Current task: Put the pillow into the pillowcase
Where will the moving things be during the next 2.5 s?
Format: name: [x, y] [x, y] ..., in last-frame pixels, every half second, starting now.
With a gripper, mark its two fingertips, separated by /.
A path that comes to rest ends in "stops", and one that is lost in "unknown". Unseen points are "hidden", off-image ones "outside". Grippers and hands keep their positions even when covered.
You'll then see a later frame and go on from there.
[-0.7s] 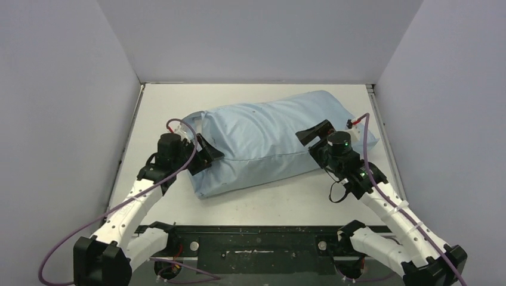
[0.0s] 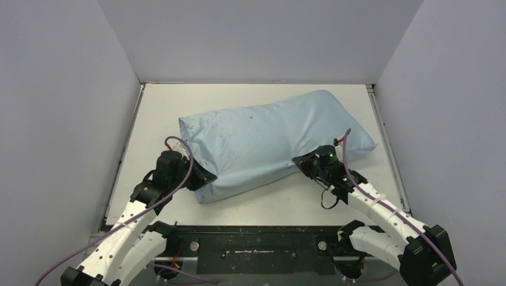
robot's left gripper: [215, 177]/[215, 177] [218, 203]/[219, 201] [204, 173]/[216, 165] [196, 167]/[207, 162] [193, 173]/[204, 167] [191, 125]/[213, 123]
robot's right gripper: [295, 159]/[295, 160] [299, 180]/[300, 182] [300, 167]/[314, 178] [297, 150]/[319, 159] [299, 144]/[323, 150] [317, 123]/[343, 131]

